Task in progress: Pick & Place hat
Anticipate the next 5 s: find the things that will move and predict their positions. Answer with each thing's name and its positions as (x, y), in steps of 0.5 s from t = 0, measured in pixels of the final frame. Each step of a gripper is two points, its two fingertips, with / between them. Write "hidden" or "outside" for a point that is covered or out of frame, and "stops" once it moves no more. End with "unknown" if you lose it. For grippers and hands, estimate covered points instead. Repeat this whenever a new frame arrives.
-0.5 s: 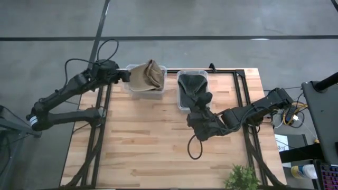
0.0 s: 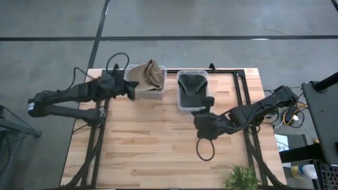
robot's left gripper: (137, 81)/(137, 81) (145, 112)/(145, 112) (145, 117)/(145, 117) (138, 114)/(138, 114) (134, 114)/(134, 114) stops
robot's right gripper: (191, 111)/(192, 111) (197, 126)/(197, 126) (209, 129)/(209, 129) (217, 123)/(217, 123) (219, 123)/(219, 123) (218, 125)/(218, 125) (216, 118)/(216, 118) stops

